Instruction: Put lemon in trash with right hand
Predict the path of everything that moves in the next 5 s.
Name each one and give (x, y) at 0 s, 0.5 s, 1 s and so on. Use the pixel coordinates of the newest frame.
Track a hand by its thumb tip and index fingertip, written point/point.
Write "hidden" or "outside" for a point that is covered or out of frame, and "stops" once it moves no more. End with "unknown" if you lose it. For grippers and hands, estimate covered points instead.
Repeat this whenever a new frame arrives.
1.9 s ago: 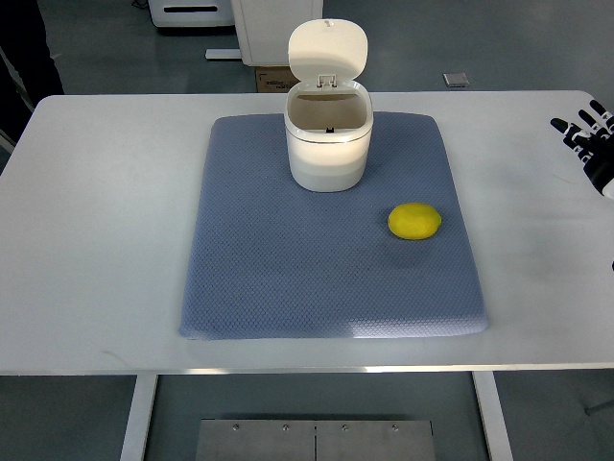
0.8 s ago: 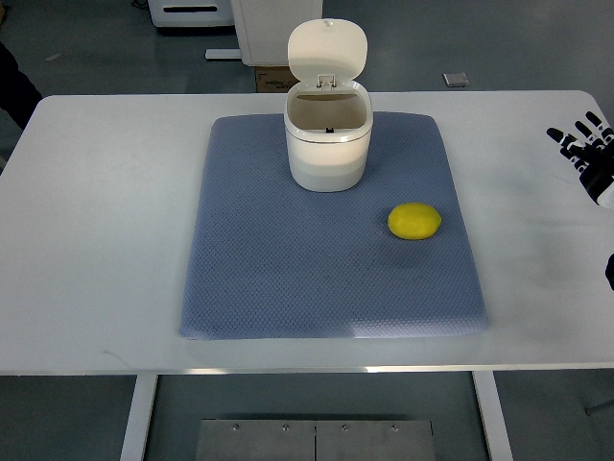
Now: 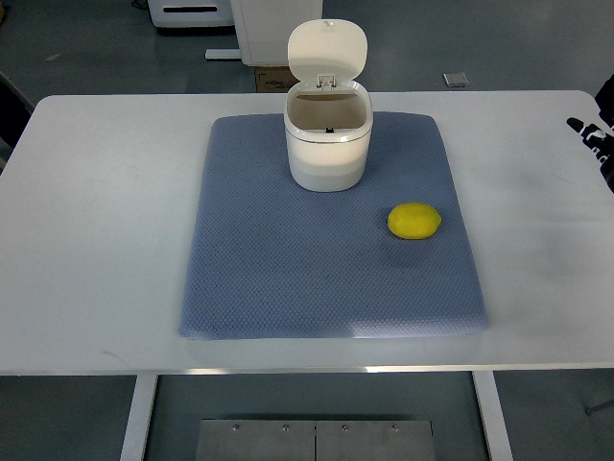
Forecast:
black and white robot hand: (569, 120)/(607, 102) (561, 122)/(600, 97) (553, 124)/(592, 92) (530, 152)/(563, 87) (487, 217)/(504, 133) (444, 244)/(448, 159) (425, 252)/(428, 169) (415, 253)/(415, 176) (404, 244)/(401, 177) (405, 240)/(400, 190) (411, 230)/(405, 191)

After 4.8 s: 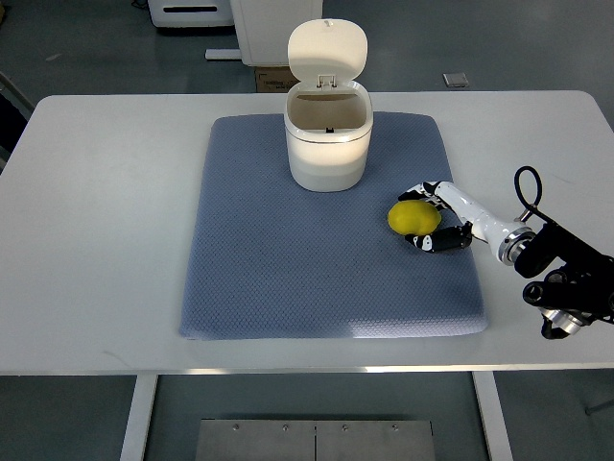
yellow lemon: (414, 218) (427, 203) (500, 157) (514, 106) (426, 85) (360, 82) (327, 82) hidden hidden hidden hidden
black and white robot hand: (406, 237)/(399, 198) (417, 220)/(413, 182) (486, 175)/(488, 135) (499, 125)/(504, 83) (412, 105)/(415, 62) (347, 101)/(348, 59) (314, 100)/(316, 59) (309, 121)/(327, 27) (363, 123)/(387, 31) (428, 125)/(462, 40) (498, 113)/(552, 62)

